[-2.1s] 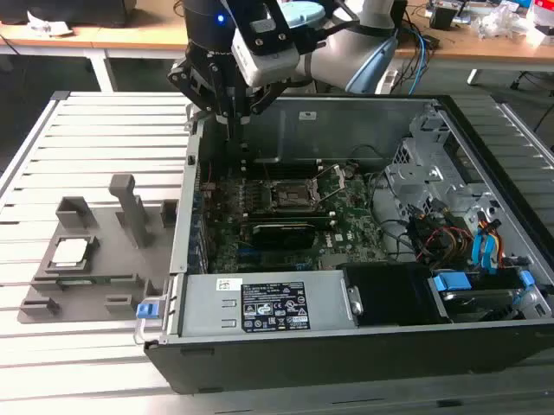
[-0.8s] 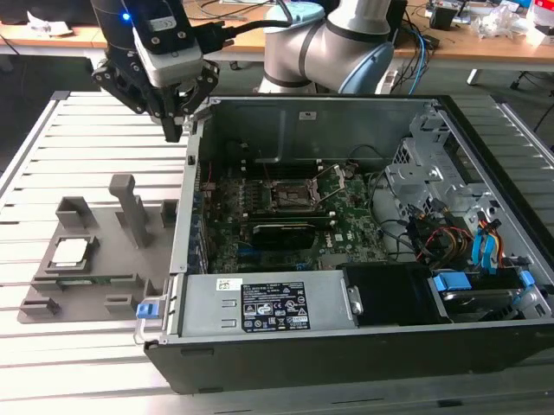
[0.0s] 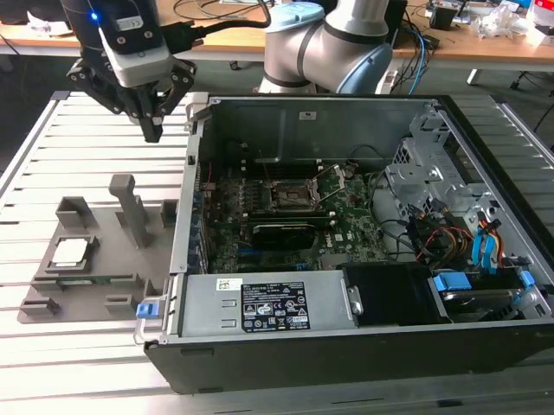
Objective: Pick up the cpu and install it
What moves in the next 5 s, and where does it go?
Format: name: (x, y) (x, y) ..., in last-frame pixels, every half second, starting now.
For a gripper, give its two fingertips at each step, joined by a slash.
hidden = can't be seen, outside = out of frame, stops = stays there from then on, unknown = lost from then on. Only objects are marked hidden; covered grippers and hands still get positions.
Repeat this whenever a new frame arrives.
gripper: (162, 156)/(162, 156) (150, 157)/(150, 157) (134, 157)/(134, 157) (116, 158)/(116, 158) (104, 158)/(104, 158) (91, 159)/(90, 159) (81, 160)/(80, 160) (64, 160)/(63, 160) (54, 162)/(53, 162) (47, 165)/(46, 165) (42, 169)/(41, 169)

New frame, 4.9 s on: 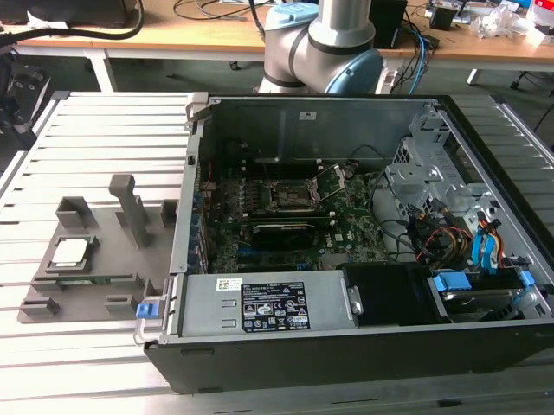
gripper: (42, 168)/(42, 168) (35, 169)/(34, 169) (34, 169)/(33, 169) (34, 169)/(33, 169) (33, 169)/(33, 169) (48, 168)/(17, 169) (53, 167)/(10, 168) (53, 166)/(10, 169) (54, 168)/(12, 171) (56, 171)/(14, 173) (57, 172)/(15, 175)

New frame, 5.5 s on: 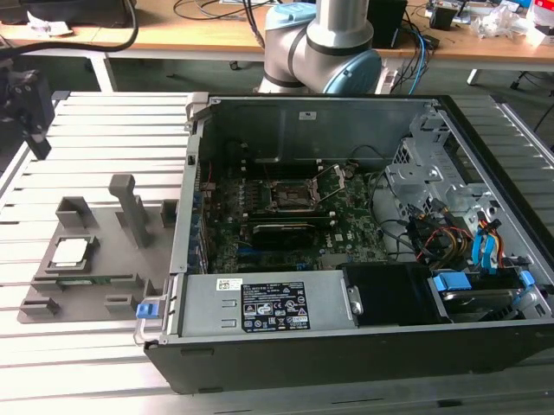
gripper: (58, 174)/(16, 176) (59, 175)/(17, 178) (60, 177)/(18, 179) (61, 178)/(19, 181) (61, 179)/(20, 182) (62, 181)/(21, 183) (63, 182)/(22, 184) (64, 184)/(24, 186) (65, 185)/(25, 188) (66, 187)/(26, 190) (68, 189)/(28, 192)

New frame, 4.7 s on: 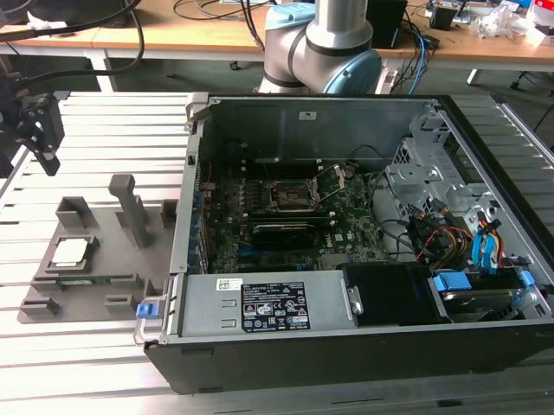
gripper: (67, 188)/(27, 190) (68, 190)/(29, 193) (70, 193)/(30, 195) (71, 194)/(32, 197) (72, 196)/(33, 198) (73, 197)/(34, 200) (74, 199)/(35, 202) (75, 201)/(37, 204) (76, 203)/(38, 205) (78, 206)/(41, 209) (79, 210)/(42, 213)

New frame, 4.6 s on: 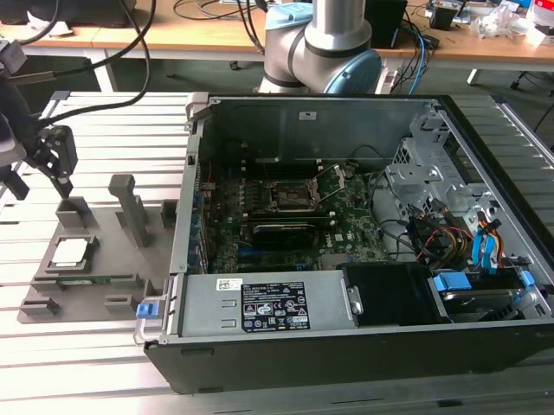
gripper: (79, 207)/(41, 209) (79, 210)/(42, 213) (81, 217)/(44, 219) (84, 221)/(48, 224) (87, 226)/(52, 229) (92, 235)/(58, 237) (93, 246)/(59, 249) (98, 256)/(65, 260) (100, 257)/(67, 261) stops

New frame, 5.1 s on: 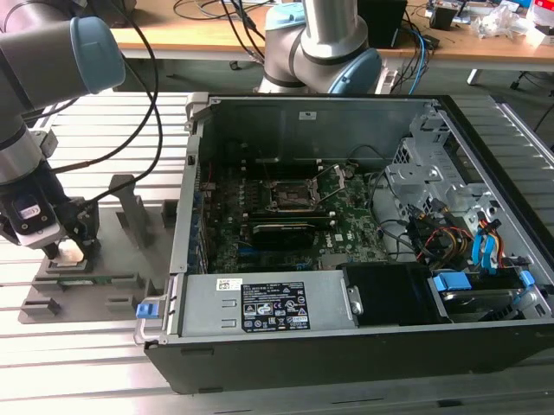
square silver CPU: (69, 252) (69, 252) (69, 252) (68, 251) (66, 248) (64, 245) (61, 241) (58, 237) (55, 233) (52, 231) (49, 226)
gripper: (99, 259)/(70, 262) (99, 259)/(70, 262) (99, 259)/(70, 262) (99, 259)/(70, 262) (97, 256)/(68, 259) (94, 252)/(65, 255) (93, 250)/(63, 253) (90, 246)/(60, 249) (88, 243)/(57, 246) (86, 240)/(55, 243) (83, 236)/(52, 239)

